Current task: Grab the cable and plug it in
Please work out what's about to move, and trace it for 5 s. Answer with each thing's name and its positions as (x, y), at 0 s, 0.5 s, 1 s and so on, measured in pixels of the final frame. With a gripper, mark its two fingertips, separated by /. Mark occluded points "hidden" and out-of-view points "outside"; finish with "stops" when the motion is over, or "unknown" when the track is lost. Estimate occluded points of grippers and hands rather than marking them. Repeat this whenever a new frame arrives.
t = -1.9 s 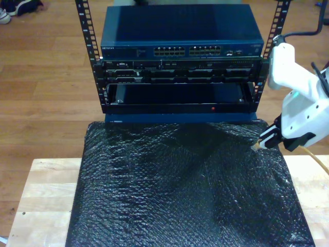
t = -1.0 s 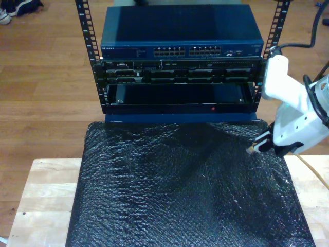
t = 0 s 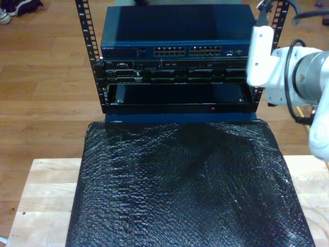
yellow ethernet cable: (301, 113) (304, 137) (303, 147) (295, 145) (292, 148) (292, 145) (288, 140) (284, 136) (280, 136) (278, 140) (277, 141)
robot's right gripper: (266, 81)/(266, 76) (262, 92)/(263, 87) (252, 92)/(252, 87) (239, 79)/(239, 74) (236, 78)/(237, 74) (239, 72)/(240, 68) (230, 61)/(231, 57) (225, 57)/(226, 54) (229, 61)/(229, 58) (229, 65)/(230, 62) (227, 64)/(227, 61)

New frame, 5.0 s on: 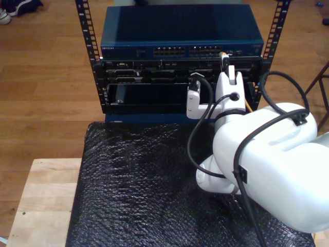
robot's right gripper: (227, 64)/(227, 61) (225, 60)/(225, 58) (227, 61)/(228, 58) (228, 61)/(229, 58) (228, 61)/(229, 58) (225, 60)/(226, 57) (222, 60)/(223, 57) (222, 59)/(223, 56) (222, 59)/(223, 56) stops

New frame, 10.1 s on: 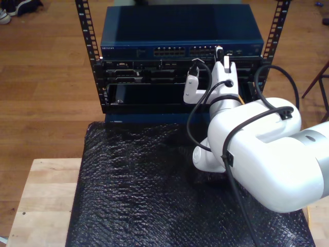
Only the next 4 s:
robot's right gripper: (221, 54)/(222, 52) (220, 54)/(221, 52) (221, 79)/(223, 63) (245, 105)/(243, 76) outside outside outside outside outside

